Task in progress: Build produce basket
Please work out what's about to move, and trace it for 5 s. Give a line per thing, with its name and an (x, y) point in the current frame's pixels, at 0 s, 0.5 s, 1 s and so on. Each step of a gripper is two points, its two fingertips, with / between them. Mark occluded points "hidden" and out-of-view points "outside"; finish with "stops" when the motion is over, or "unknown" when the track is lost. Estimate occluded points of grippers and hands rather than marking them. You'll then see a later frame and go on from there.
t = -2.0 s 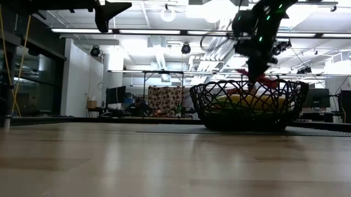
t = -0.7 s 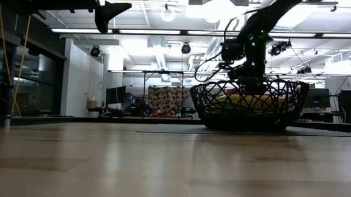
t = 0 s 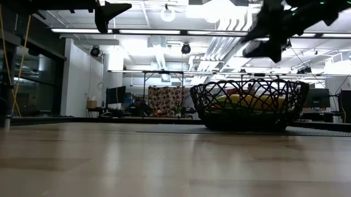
robot's left gripper: (132, 5)/outside (132, 2)/outside outside outside (132, 2)/outside (132, 6)/outside outside outside outside outside outside
robot's right gripper: (241, 46)/(244, 59) outside/(236, 0) outside/(236, 1) outside outside outside outside outside (240, 0)/(240, 0) (241, 4)/(241, 4) (240, 4)/(240, 4)

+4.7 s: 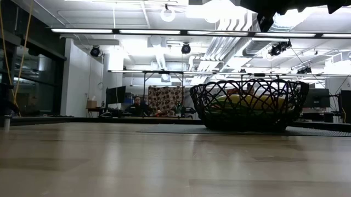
round pink peach: hidden hidden hidden hidden (105, 0) hidden (146, 5) (151, 8) (182, 24) (227, 47) (248, 67)
robot's left gripper: outside outside outside outside outside outside (140, 12)/outside (140, 12)/outside (170, 22)/(175, 11) (217, 45)/(226, 39) (237, 65)/(248, 61)
robot's right gripper: (240, 4)/(240, 4) (240, 4)/(240, 4) (240, 4)/(240, 4) (240, 4)/(240, 4) (240, 4)/(240, 4) (240, 4)/(240, 4) (239, 3)/(239, 3) (239, 3)/(239, 3) outside outside outside

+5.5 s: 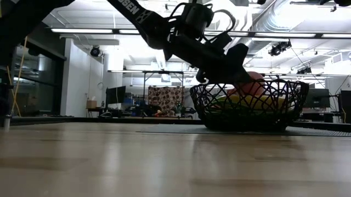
round pink peach: (252, 85) (252, 86) (251, 94) (250, 97) stops
robot's left gripper: (238, 82)/(249, 80) (239, 83)/(250, 81) (236, 86)/(250, 84) (234, 81)/(250, 77) (207, 29)/(218, 18) outside outside outside outside outside outside

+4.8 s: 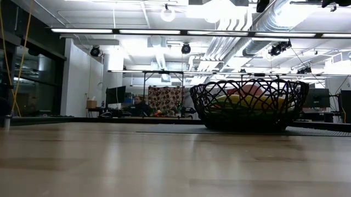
robot's left gripper: outside outside outside outside outside outside outside (85, 4)/(85, 4) (88, 37)/(88, 37) (87, 43)/(87, 43) (87, 43)/(87, 43)

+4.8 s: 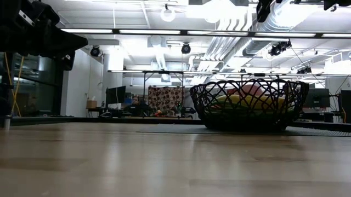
robot's right gripper: outside outside outside (288, 6)/(288, 6) (283, 33)/(283, 33) (277, 48)/(277, 48) stops

